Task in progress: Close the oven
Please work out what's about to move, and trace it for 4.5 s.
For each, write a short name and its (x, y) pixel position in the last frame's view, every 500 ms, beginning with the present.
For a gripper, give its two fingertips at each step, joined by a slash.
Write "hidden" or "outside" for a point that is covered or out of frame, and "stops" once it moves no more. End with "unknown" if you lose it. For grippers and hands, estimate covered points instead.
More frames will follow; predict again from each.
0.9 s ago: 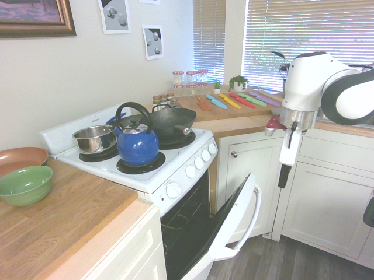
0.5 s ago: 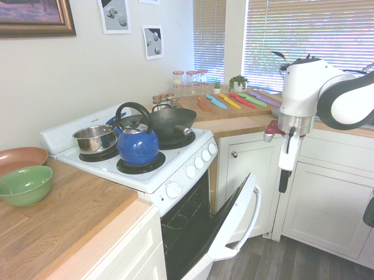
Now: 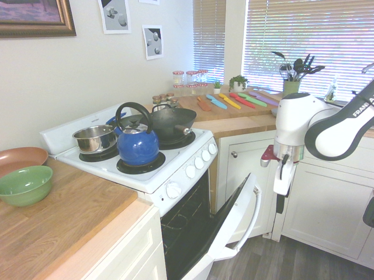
white oven door: (215, 235) (215, 235) (215, 235) (215, 235) (215, 235) (215, 234) (212, 234) (205, 233) (197, 231) (192, 229)
robot gripper: (279, 213)/(282, 201) (269, 230)/(272, 217) (256, 229)/(261, 215) (249, 225)/(254, 211) (246, 228)/(251, 214) (241, 231)/(247, 217) (236, 230)/(242, 216) (225, 224)/(232, 210) (217, 210)/(224, 196) (216, 194)/(224, 179)

